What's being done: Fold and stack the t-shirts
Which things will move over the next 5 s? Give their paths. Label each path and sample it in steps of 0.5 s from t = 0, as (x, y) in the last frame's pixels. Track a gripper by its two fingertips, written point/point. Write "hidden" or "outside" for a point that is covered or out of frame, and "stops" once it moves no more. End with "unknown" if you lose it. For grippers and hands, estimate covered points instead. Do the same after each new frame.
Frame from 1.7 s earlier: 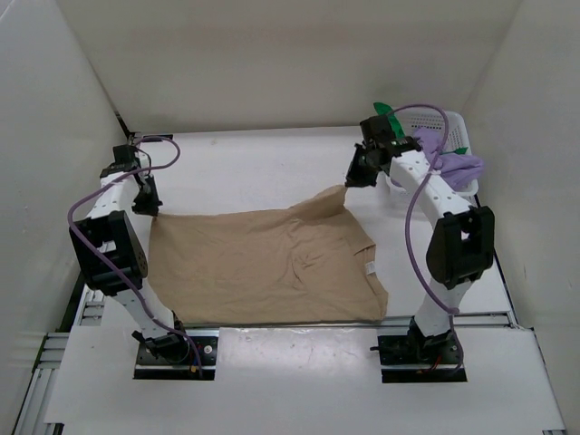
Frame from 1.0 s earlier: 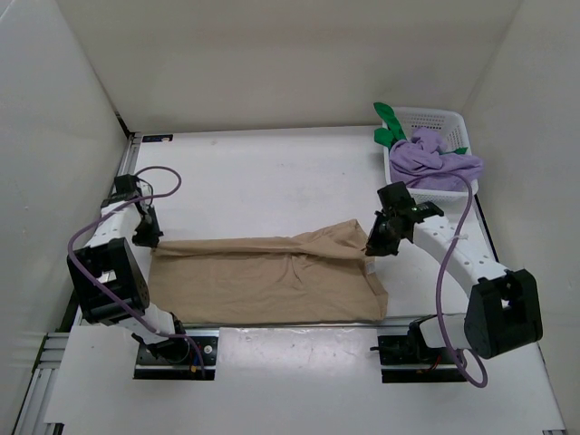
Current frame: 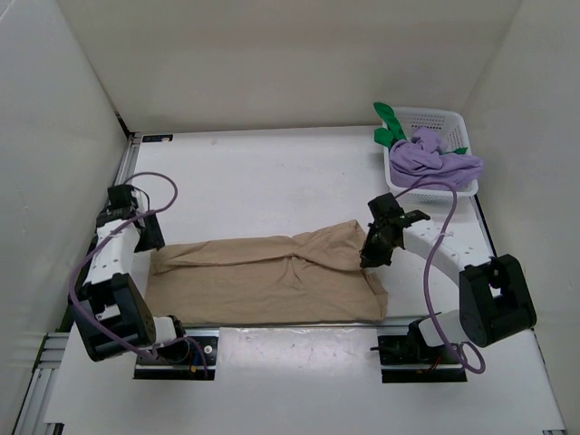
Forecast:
robot's left gripper: (132, 256)/(158, 248) (181, 246)/(197, 247) (186, 262)/(198, 266) (166, 253)/(187, 255) (158, 267)/(170, 266) (150, 239)/(170, 237) (269, 203)/(289, 215) (312, 238)/(325, 247) (325, 252)/(326, 252) (318, 238)/(320, 239) (302, 271)/(305, 274)

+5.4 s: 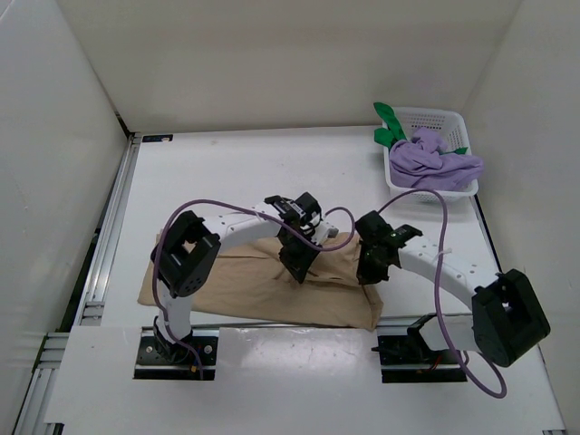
robot's left gripper: (298, 279)/(302, 283) (289, 293)/(295, 299) (302, 276)/(312, 291) (301, 278)/(302, 280) (295, 284)/(296, 285) (292, 287)/(296, 294) (291, 287)/(296, 294) (293, 289)/(293, 291) (286, 279)/(297, 298) (169, 242)/(190, 241) (146, 247)/(166, 239)
robot's right gripper: (360, 282)/(361, 282) (358, 289)/(362, 290) (356, 279)/(363, 281) (355, 286)/(364, 289) (359, 290)/(359, 290) (350, 255)/(358, 256) (342, 249)/(350, 250) (353, 246)/(353, 246) (355, 240)/(360, 242) (347, 237)/(352, 238) (347, 257)/(352, 258)

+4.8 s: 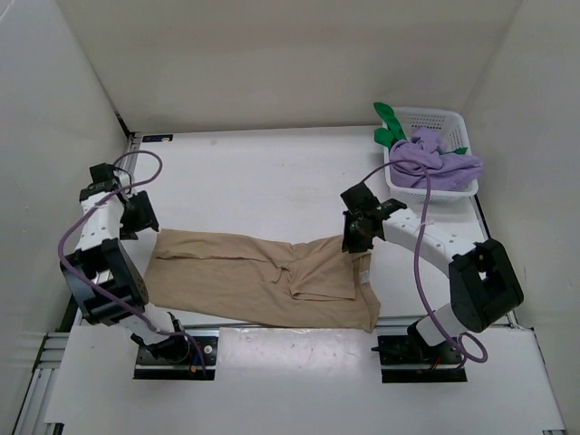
robot's left gripper: (138, 238)/(159, 230) (153, 254)/(165, 249) (157, 257)/(158, 257) (156, 256)/(157, 256) (153, 255)/(154, 255) (145, 250)/(146, 250) (141, 254)/(146, 252) (134, 248)/(152, 243) (267, 247)/(280, 260) (296, 280)/(303, 293) (296, 287)/(297, 288)
robot's right gripper: (344, 249)/(349, 250) (350, 261)/(355, 262) (354, 272)/(359, 273) (349, 289)/(358, 290) (352, 292)/(352, 292) (356, 283)/(356, 283) (359, 292)/(359, 292) (357, 292)/(357, 292) stops

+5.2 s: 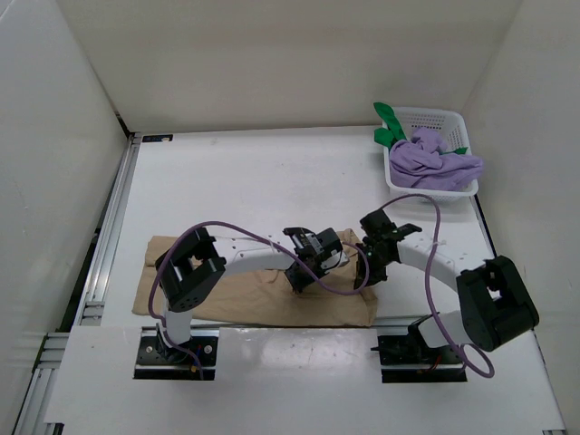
tan t-shirt: (258, 280) (258, 280) (258, 281) (258, 281) (256, 276) (252, 268) (246, 250) (243, 247) (231, 231) (235, 227) (235, 227)
robot's left gripper: (295, 287)/(296, 288) (296, 276)/(297, 277) (291, 291)/(292, 292) (280, 285)/(290, 299) (191, 242)/(209, 245) (137, 263)/(155, 260) (128, 268)/(150, 260) (120, 265)/(143, 255) (119, 266)/(142, 255) (122, 260)/(145, 249) (113, 268)/(142, 254)
robot's right gripper: (356, 286)/(356, 286) (360, 280)/(360, 280) (357, 300)/(357, 300) (358, 299)/(365, 301) (342, 250)/(342, 250) (327, 216)/(327, 216) (315, 167)/(318, 168) (339, 244)/(339, 244) (321, 177)/(321, 177) (311, 132)/(320, 139) (270, 250)/(284, 257)

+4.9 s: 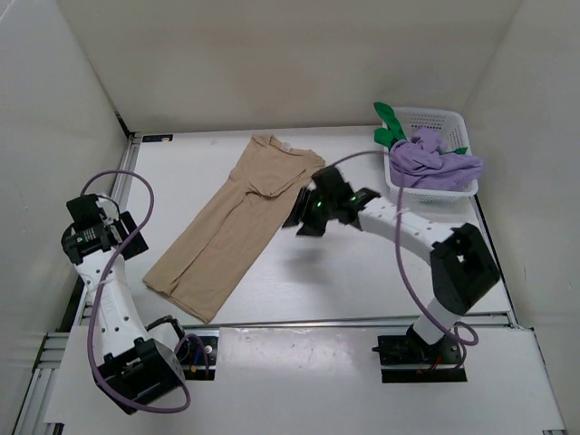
tan t-shirt: (235, 227) (235, 227) (235, 227) (235, 227) (235, 227) (235, 227) (235, 227) (235, 227) (250, 229) (266, 232) (266, 233)
robot's left gripper: (113, 264)/(141, 250) (110, 286)/(141, 270) (109, 284)/(141, 268) (109, 277)/(141, 261) (119, 263)/(150, 248) (140, 269)/(170, 259) (138, 269)/(166, 257) (138, 269)/(166, 256) (132, 261)/(161, 248) (149, 242)/(180, 234) (165, 242)/(197, 243)
robot's right gripper: (283, 225)/(296, 232) (227, 284)/(238, 294) (202, 295)/(211, 305) (227, 300)/(227, 300) (234, 252)/(248, 256) (238, 277)/(255, 281) (213, 300)/(230, 308) (208, 310)/(209, 311) (265, 308)/(265, 308) (293, 308)/(308, 311) (295, 175)/(295, 175)

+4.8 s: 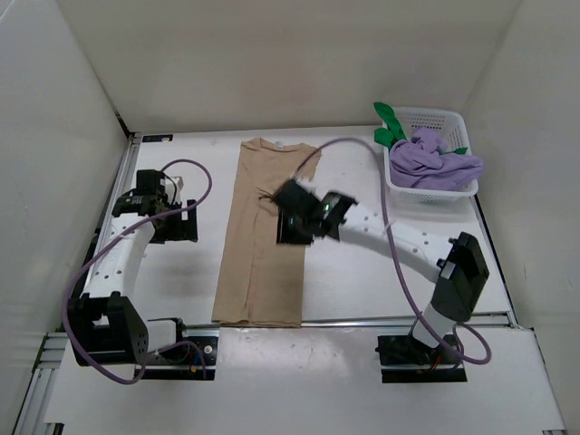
robot's left gripper: (164, 242)/(196, 240) (163, 244)/(196, 245) (166, 240)/(197, 241) (172, 218)/(204, 222) (182, 216)/(213, 222) (208, 296)/(231, 294) (207, 311)/(231, 306) (213, 319)/(237, 313) (211, 312)/(235, 308) (200, 294)/(227, 298) (202, 287)/(228, 292)
robot's right gripper: (278, 240)/(290, 241) (297, 180)/(297, 180) (295, 171)/(295, 171) (303, 152)/(307, 163) (294, 194)/(323, 202) (302, 291)/(318, 293) (294, 305)/(310, 307) (298, 309)/(303, 310) (301, 310)/(301, 310) stops

